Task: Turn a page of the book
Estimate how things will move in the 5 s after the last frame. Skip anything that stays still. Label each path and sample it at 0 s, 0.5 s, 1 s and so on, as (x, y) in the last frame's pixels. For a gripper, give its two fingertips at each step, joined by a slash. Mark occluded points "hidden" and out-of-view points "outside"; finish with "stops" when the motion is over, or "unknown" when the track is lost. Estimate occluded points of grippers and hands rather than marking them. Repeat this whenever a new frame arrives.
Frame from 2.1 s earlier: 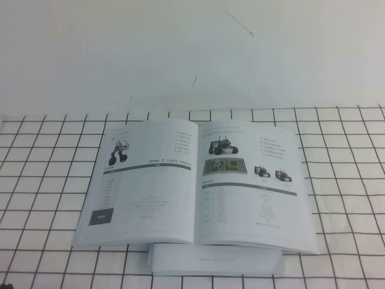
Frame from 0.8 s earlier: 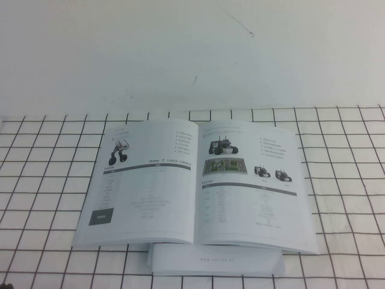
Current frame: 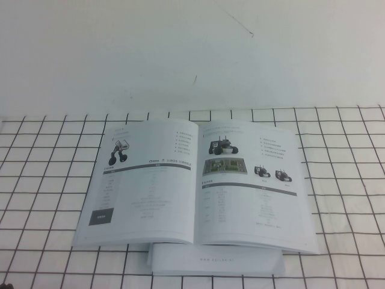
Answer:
robot's left gripper: outside outside outside outside outside (34, 202)/(35, 202) (86, 162)/(86, 162) (111, 182)/(111, 182) (114, 203)/(114, 203) stops
robot's right gripper: outside outside outside outside outside outside outside (355, 197)/(355, 197) (287, 183)/(307, 177) (284, 195)/(307, 194) (277, 192)/(300, 195)

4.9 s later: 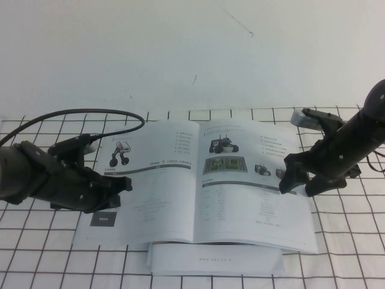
open booklet: (196, 185) (189, 180) (197, 178) (197, 174) (198, 172) (198, 171) (198, 172) (198, 174) (198, 176) (197, 183) (197, 183)
printed booklet page: (252, 185) (243, 175) (239, 160) (235, 143) (233, 136) (232, 133) (235, 135) (245, 144) (248, 152) (253, 182) (253, 182)
robot's left gripper: (114, 203)/(114, 203) (114, 202)/(114, 202) (114, 202)/(114, 202) (115, 202)/(115, 202) (118, 200)/(118, 200) (152, 158)/(152, 158) (219, 161)/(219, 161) (297, 205)/(297, 205) (304, 202)/(304, 202) (182, 172)/(182, 172) (168, 205)/(168, 205)
robot's right gripper: (280, 193)/(303, 196) (264, 187)/(284, 192) (253, 164)/(273, 171) (245, 143)/(263, 152) (245, 129)/(262, 137) (246, 124)/(263, 131) (246, 123)/(262, 130) (246, 122)/(262, 129) (288, 135)/(306, 138) (292, 163)/(310, 163) (283, 185)/(301, 184)

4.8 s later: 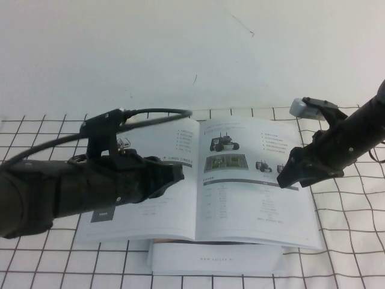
open booklet: (197, 183) (197, 183) (195, 182) (193, 182) (191, 181) (189, 178) stops
printed booklet page: (253, 182) (253, 182) (251, 181) (249, 180) (247, 179) (239, 171) (232, 164) (242, 175) (242, 175) (241, 172) (241, 172)
robot's left gripper: (178, 176)/(178, 176) (138, 213)/(139, 213) (133, 212)/(133, 212) (129, 206)/(129, 206) (130, 220)/(130, 220) (131, 222)/(131, 222) stops
robot's right gripper: (281, 183)/(299, 182) (285, 185)/(303, 185) (278, 190)/(297, 192) (262, 173)/(279, 178) (279, 195)/(298, 194) (254, 185)/(271, 186) (234, 167)/(248, 172) (270, 180)/(286, 182) (278, 188)/(295, 189) (274, 188)/(292, 190) (246, 165)/(260, 171)

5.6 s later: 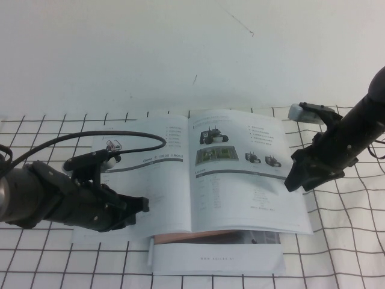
open booklet: (191, 176) (188, 172) (188, 168) (191, 165) (191, 163) (191, 162) (191, 163) (191, 165) stops
printed booklet page: (244, 173) (236, 161) (226, 149) (219, 136) (222, 125) (224, 123) (215, 122) (203, 121) (193, 119) (188, 117) (190, 117)
robot's left gripper: (134, 219)/(134, 219) (134, 219)/(134, 219) (134, 219)/(134, 219) (134, 219)/(134, 219) (140, 205)/(140, 205) (183, 253)/(183, 253) (225, 245)/(225, 245) (206, 204)/(206, 204) (174, 208)/(174, 208) (206, 243)/(206, 243) (228, 213)/(228, 213)
robot's right gripper: (287, 188)/(301, 188) (276, 192)/(291, 193) (253, 177)/(265, 181) (236, 150)/(244, 159) (222, 134)/(229, 144) (216, 126)/(222, 137) (204, 122)/(209, 131) (186, 132)/(192, 141) (186, 111)/(191, 120) stops

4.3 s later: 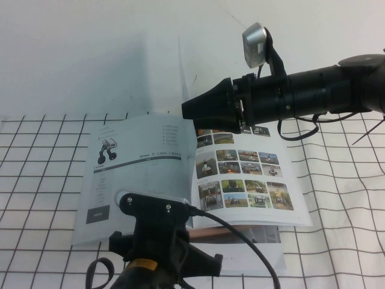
printed booklet page: (188, 117) (189, 117) (177, 124) (145, 142) (135, 168) (136, 172) stops
robot's left gripper: (183, 224)/(184, 224) (245, 234)/(245, 234) (223, 190)/(223, 190) (173, 185)/(173, 185) (161, 219)/(161, 219) (158, 233)/(158, 233) (168, 201)/(168, 201) (166, 185)/(166, 185) (117, 200)/(117, 200) (114, 211)/(114, 211) (112, 212)/(112, 212)
robot's right gripper: (186, 111)/(191, 120) (186, 114)/(192, 122) (186, 114)/(192, 123) (187, 107)/(192, 115) (241, 175)/(245, 173) (258, 204)/(258, 204) (272, 150)/(272, 150) outside outside outside outside

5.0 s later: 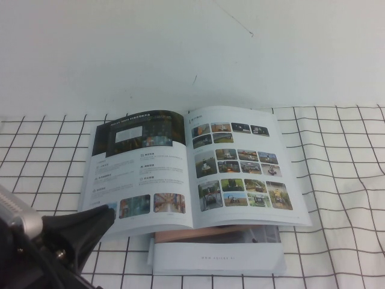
robot's left gripper: (112, 212)/(112, 212) (21, 247)/(21, 247) outside outside outside stops

